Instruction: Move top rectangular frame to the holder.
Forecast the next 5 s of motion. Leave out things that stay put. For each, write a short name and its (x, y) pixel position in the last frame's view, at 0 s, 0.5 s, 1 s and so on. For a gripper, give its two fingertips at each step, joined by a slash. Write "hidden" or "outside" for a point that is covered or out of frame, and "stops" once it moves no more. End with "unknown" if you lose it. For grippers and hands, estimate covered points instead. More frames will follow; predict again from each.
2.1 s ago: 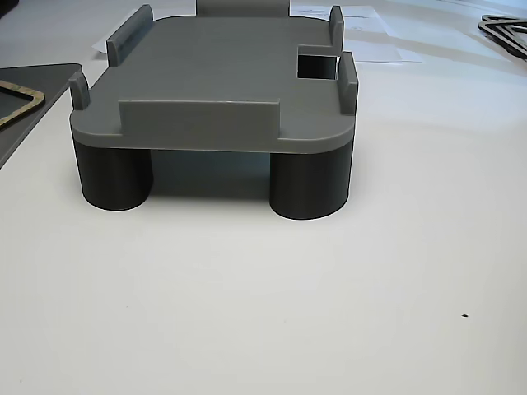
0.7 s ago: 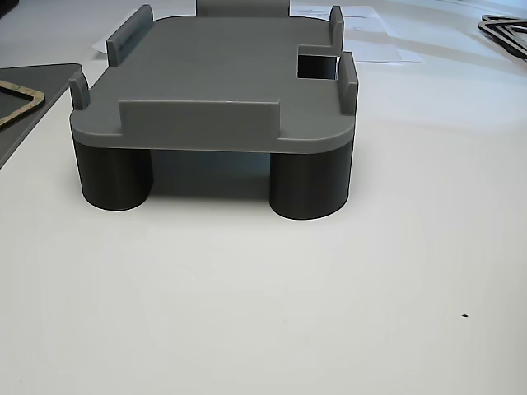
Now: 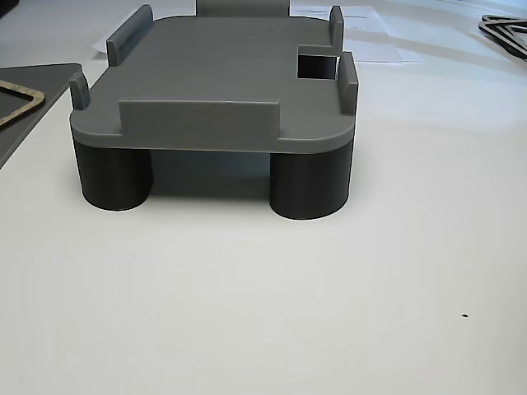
tan and black rectangular frame: (12, 102) (12, 102) (12, 102) (12, 102) (14, 101) (23, 93) (66, 56) (109, 20) (154, 12) (201, 23) (228, 34)
black robot gripper: outside outside outside outside outside outside outside (94, 12)/(113, 3) (95, 26)/(115, 18) (96, 50)/(118, 42) (97, 67)/(119, 59)

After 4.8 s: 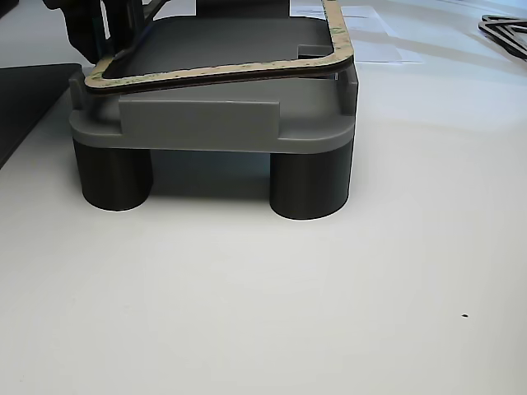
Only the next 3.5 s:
tan and black rectangular frame: (229, 30) (228, 40) (226, 49) (224, 57) (222, 65) stops
black robot gripper: (97, 64)/(119, 57) (97, 71)/(118, 63) (95, 75)/(120, 66) (82, 67)/(132, 58) (70, 58)/(143, 49) outside outside outside

